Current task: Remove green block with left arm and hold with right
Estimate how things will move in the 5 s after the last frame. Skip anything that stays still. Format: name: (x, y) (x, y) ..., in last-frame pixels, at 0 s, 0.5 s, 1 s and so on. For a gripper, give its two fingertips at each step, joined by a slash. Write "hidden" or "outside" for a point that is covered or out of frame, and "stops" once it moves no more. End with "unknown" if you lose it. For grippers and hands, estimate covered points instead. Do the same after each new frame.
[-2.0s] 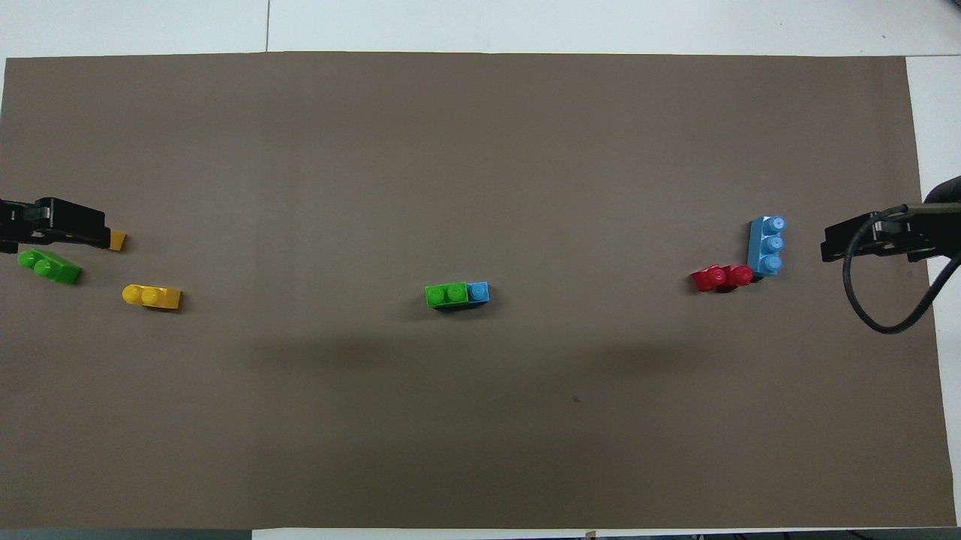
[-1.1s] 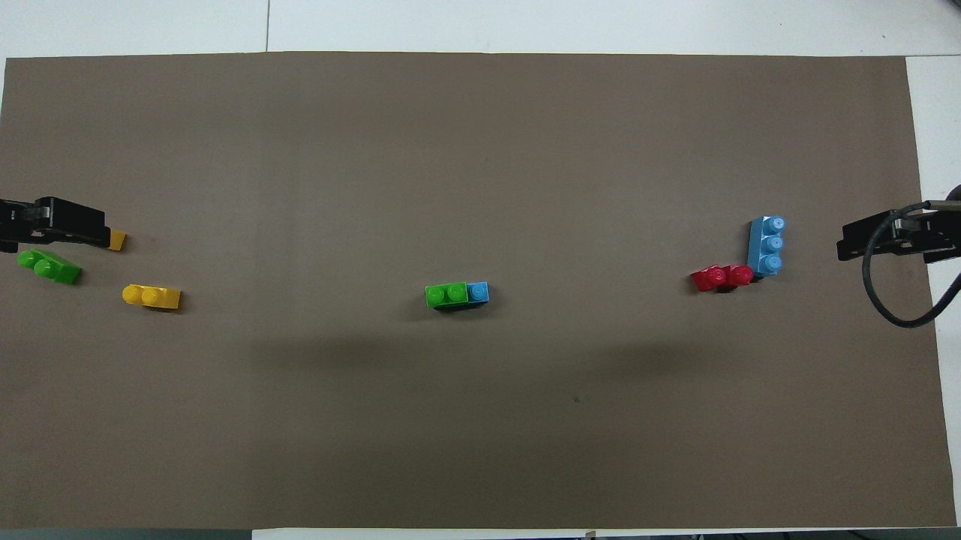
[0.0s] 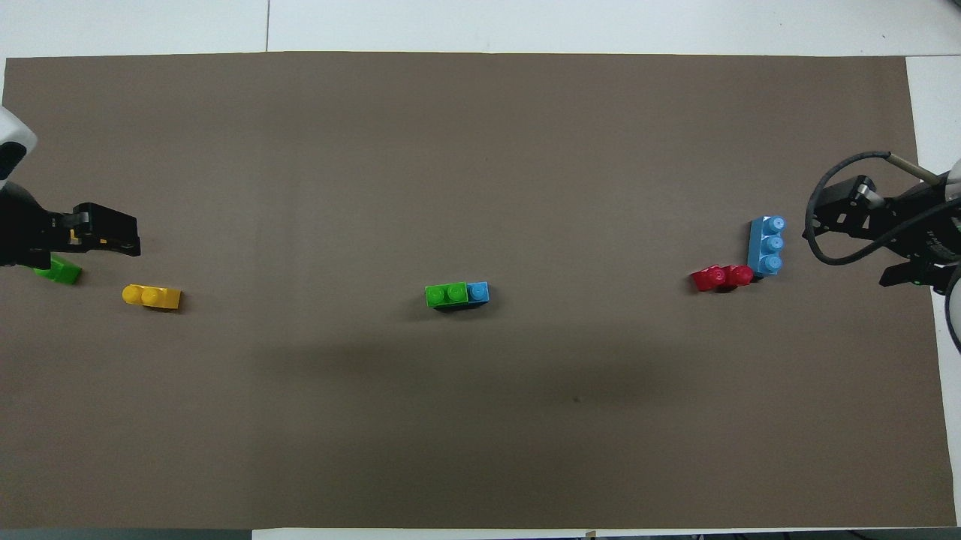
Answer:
robot's left gripper: (132, 245)/(47, 258) (224, 263)/(148, 300) (266, 254)/(214, 317) (325, 263)/(304, 336) (379, 275)/(378, 347) (404, 266)/(411, 331) (415, 265)/(425, 327) (421, 266)/(432, 324) (419, 259)/(432, 316) stops
robot's right gripper: (883, 275)/(810, 231) (819, 294)/(768, 230) (753, 298)/(721, 228) (675, 296)/(656, 227) (628, 304)/(615, 238) (586, 319)/(577, 257) (550, 321)/(546, 261) (530, 318)/(528, 259) (516, 315)/(514, 258) (503, 303)/(501, 248) (497, 308)/(495, 254)

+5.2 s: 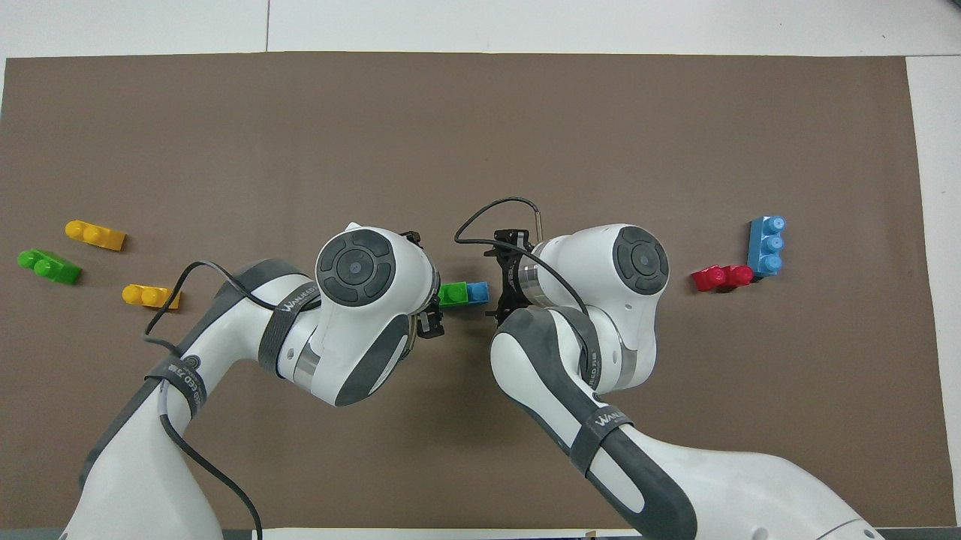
green block: (446, 295) (446, 295) (446, 295) (446, 294) (447, 289) (447, 284) (447, 283) (447, 283) (439, 280) (405, 270) (348, 252)
long blue block: (458, 295) (458, 295) (458, 295) (458, 294) (459, 290) (459, 286) (459, 285) (459, 285) (461, 283) (473, 273) (515, 243)
robot's left gripper: (421, 258)/(435, 312) (421, 258)/(436, 311) (424, 260)/(439, 313) (430, 263)/(446, 316) (431, 264)/(446, 317) (432, 264)/(447, 317) (438, 268)/(446, 299) (440, 271)/(443, 292) (433, 271)/(436, 293) (400, 260)/(403, 283) (340, 237)/(339, 260)
robot's right gripper: (491, 309)/(489, 256) (481, 315)/(480, 263) (475, 310)/(475, 268) (474, 302)/(475, 274) (473, 298)/(474, 276) (473, 296)/(474, 277) (472, 294)/(474, 275) (472, 295)/(473, 276) (472, 294)/(474, 275) (485, 287)/(486, 268) (531, 255)/(530, 235)

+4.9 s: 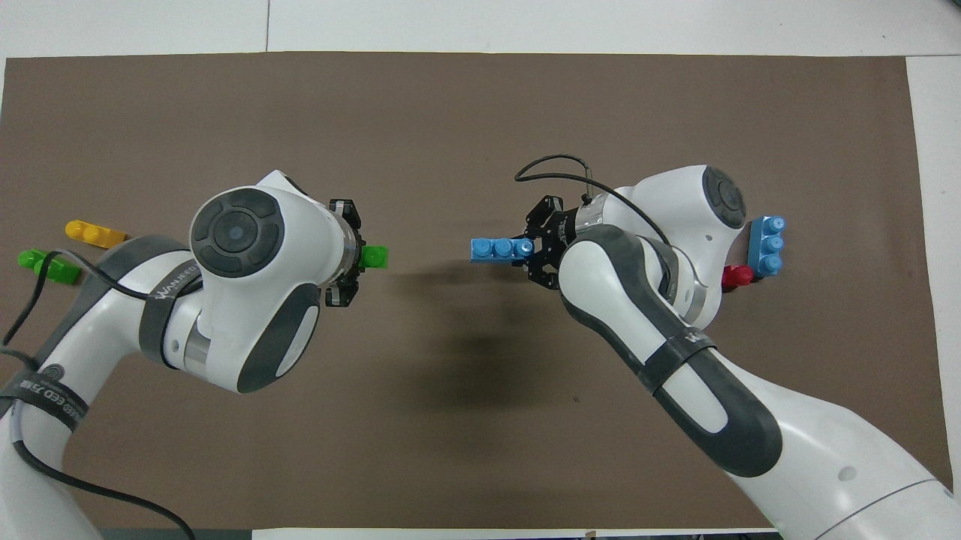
green block: (365, 256) (296, 244) (235, 242) (196, 249) (194, 243) (184, 230) stops
long blue block: (502, 249) (565, 227) (631, 212) (680, 213) (704, 213) (700, 216) stops
robot's left gripper: (359, 243)/(359, 266) (286, 225)/(284, 248) (230, 228)/(225, 249) (193, 233)/(184, 252) (191, 227)/(182, 245) (182, 212)/(173, 230) (180, 211)/(169, 228) (192, 211)/(172, 238) (186, 192)/(154, 234) (166, 188)/(129, 232) (148, 187)/(97, 224)
robot's right gripper: (516, 262)/(516, 242) (585, 233)/(582, 212) (643, 221)/(639, 201) (691, 222)/(688, 203) (714, 223)/(711, 204) (710, 224)/(708, 206) (707, 229)/(705, 210) (704, 239)/(701, 206) (724, 224)/(720, 173) (756, 226)/(743, 164) (823, 226)/(777, 173)

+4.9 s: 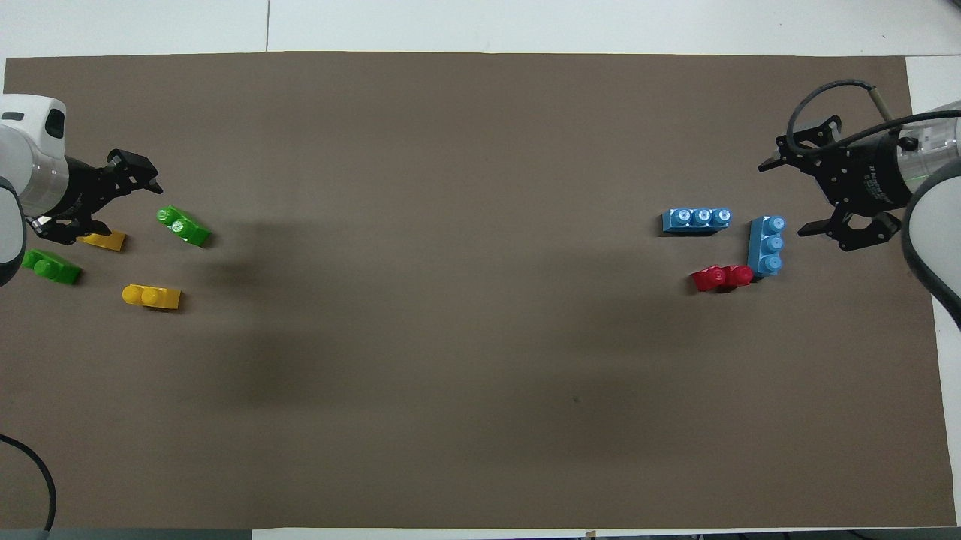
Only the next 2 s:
robot's left gripper: (152, 187)/(104, 226) (135, 196)/(70, 222) (119, 240)/(39, 253) (116, 259)/(32, 268) (114, 254)/(32, 265)
robot's right gripper: (803, 226)/(766, 168) (882, 232)/(809, 212) (900, 237)/(824, 229) (918, 231)/(838, 230) (925, 231)/(844, 230)

